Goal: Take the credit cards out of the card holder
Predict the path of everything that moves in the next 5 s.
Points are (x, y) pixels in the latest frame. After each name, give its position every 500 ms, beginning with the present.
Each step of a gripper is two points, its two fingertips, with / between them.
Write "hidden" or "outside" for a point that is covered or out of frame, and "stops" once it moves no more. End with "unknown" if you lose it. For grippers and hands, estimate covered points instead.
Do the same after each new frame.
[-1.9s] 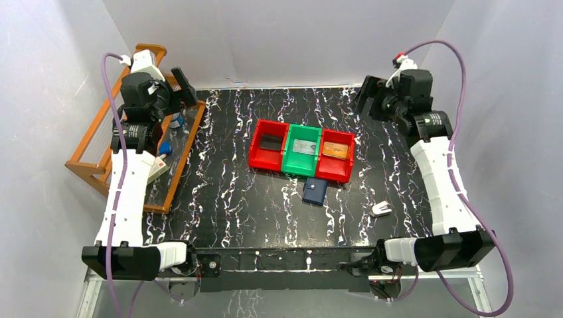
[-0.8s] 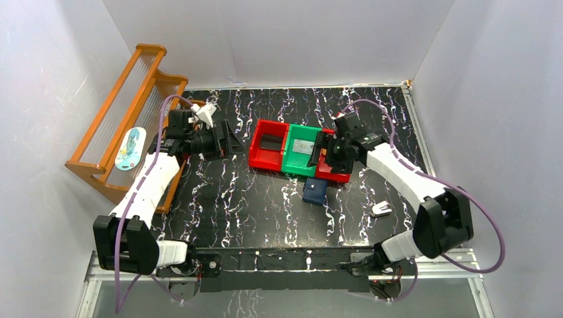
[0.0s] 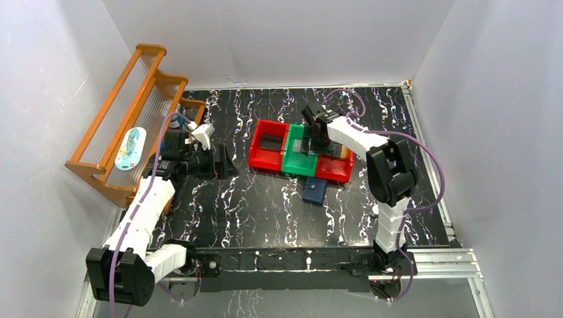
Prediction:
blue card holder: (315, 191) (315, 191) (315, 191) (315, 191) (315, 191) (315, 191) (313, 193) (305, 209) (301, 213) stops
robot's left gripper: (218, 172)/(238, 172) (217, 180)/(236, 180) (215, 180)/(235, 179) (215, 179)/(235, 179) (212, 179)/(233, 177) (207, 179)/(229, 175) (205, 179)/(227, 174) (210, 179)/(231, 176) (239, 182)/(254, 181) (278, 205)/(292, 210) (287, 207)/(298, 212)
robot's right gripper: (308, 155)/(331, 159) (301, 162)/(320, 159) (302, 162)/(316, 156) (300, 161)/(314, 152) (308, 149)/(331, 150) (311, 180)/(329, 189) (309, 188)/(323, 194) (297, 211)/(315, 213) (306, 207)/(321, 212) (305, 213)/(312, 218) (301, 216)/(306, 220)

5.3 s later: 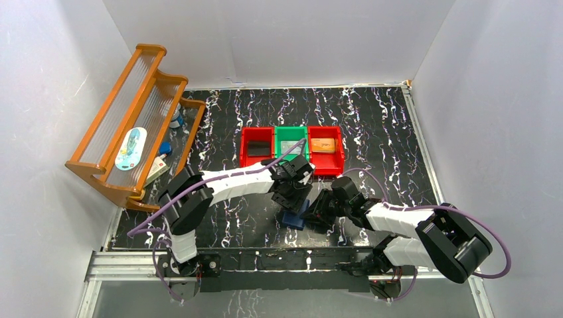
blue card holder: (296, 214) (296, 214) (296, 214) (295, 215) (294, 216) (290, 219) (286, 221) (285, 220) stops
robot's left gripper: (286, 205)/(296, 211) (287, 205)/(296, 210) (288, 205)/(294, 210) (287, 206)/(293, 209) (285, 208)/(291, 211) (284, 209)/(287, 210) (276, 205)/(281, 207) (279, 213)/(285, 217) (276, 212)/(283, 217) (277, 211)/(279, 213) (263, 208)/(269, 211)

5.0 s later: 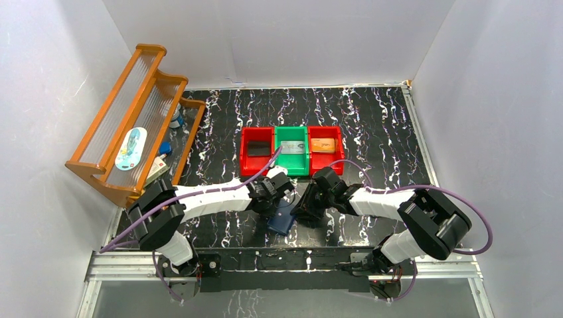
blue card holder: (282, 218) (282, 218) (282, 217) (281, 214) (277, 214) (273, 214) stops
robot's left gripper: (263, 208)/(268, 211) (264, 208)/(267, 209) (270, 205)/(270, 205) (276, 196)/(276, 196) (267, 194)/(267, 194) (249, 202)/(249, 202) (244, 205)/(244, 205) (244, 207)/(244, 207) stops
robot's right gripper: (292, 212)/(298, 216) (292, 212)/(298, 216) (289, 206)/(301, 213) (296, 189)/(315, 198) (293, 197)/(304, 205) (280, 205)/(292, 212) (270, 210)/(282, 217) (271, 207)/(285, 215) (271, 210)/(285, 218) (267, 209)/(280, 217) (248, 200)/(261, 207)

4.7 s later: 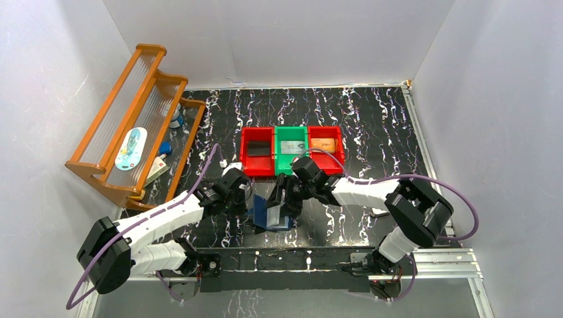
robot's left gripper: (245, 210)/(245, 210) (243, 211)/(243, 211) (233, 213)/(240, 212) (257, 208)/(260, 208) (258, 224)/(258, 224) (258, 224)/(258, 224) (263, 218)/(263, 218) (264, 214)/(267, 214) (262, 216)/(267, 215) (265, 219)/(265, 218) (264, 220)/(265, 220)
robot's right gripper: (264, 207)/(277, 214) (248, 202)/(260, 209) (253, 208)/(262, 213) (255, 210)/(263, 214) (257, 210)/(266, 213) (263, 203)/(274, 207) (279, 216)/(288, 218) (278, 216)/(284, 217) stops

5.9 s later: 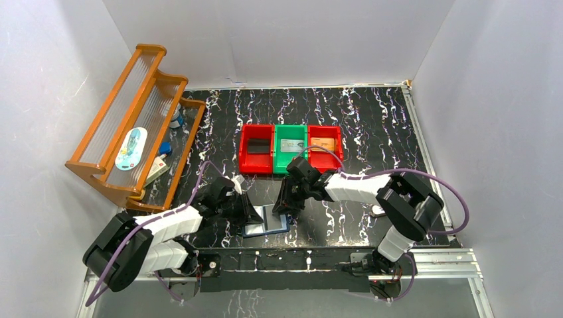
robot's right gripper: (273, 210)/(280, 212) (275, 210)/(281, 212) (273, 212)/(279, 214) (274, 213)/(276, 214) (272, 213)/(276, 214) (273, 212)/(277, 214) (271, 213)/(275, 215) (269, 214)/(273, 216) (265, 220)/(268, 221) (266, 215)/(271, 216) (269, 213)/(273, 215)

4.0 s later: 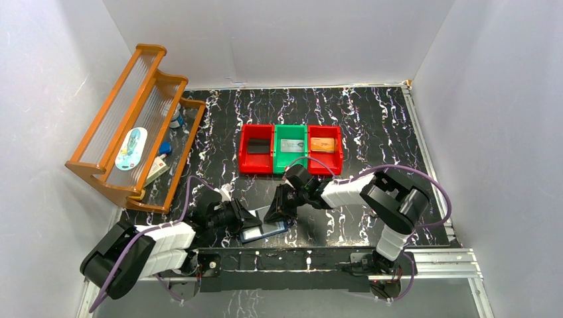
blue card holder: (263, 224) (263, 224) (262, 224) (261, 224) (259, 224) (257, 223) stops
dark gray credit card: (268, 221) (267, 221) (266, 221) (265, 221) (264, 221) (263, 221) (261, 221) (259, 221) (257, 221) (255, 221) (247, 219)
robot's left gripper: (260, 223)/(261, 222) (260, 223)/(260, 223) (259, 223)/(259, 223) (258, 223)/(259, 222) (258, 223)/(258, 223) (254, 222)/(254, 222) (251, 223)/(251, 223) (249, 222)/(249, 222) (246, 221)/(246, 221) stops
robot's right gripper: (265, 220)/(268, 221) (267, 214)/(272, 216) (269, 213)/(273, 215) (267, 214)/(271, 216) (267, 215)/(270, 217) (266, 215)/(269, 217) (266, 215)/(270, 217) (267, 215)/(271, 217) (268, 215)/(271, 217) (268, 215)/(271, 216) (276, 208)/(281, 208)

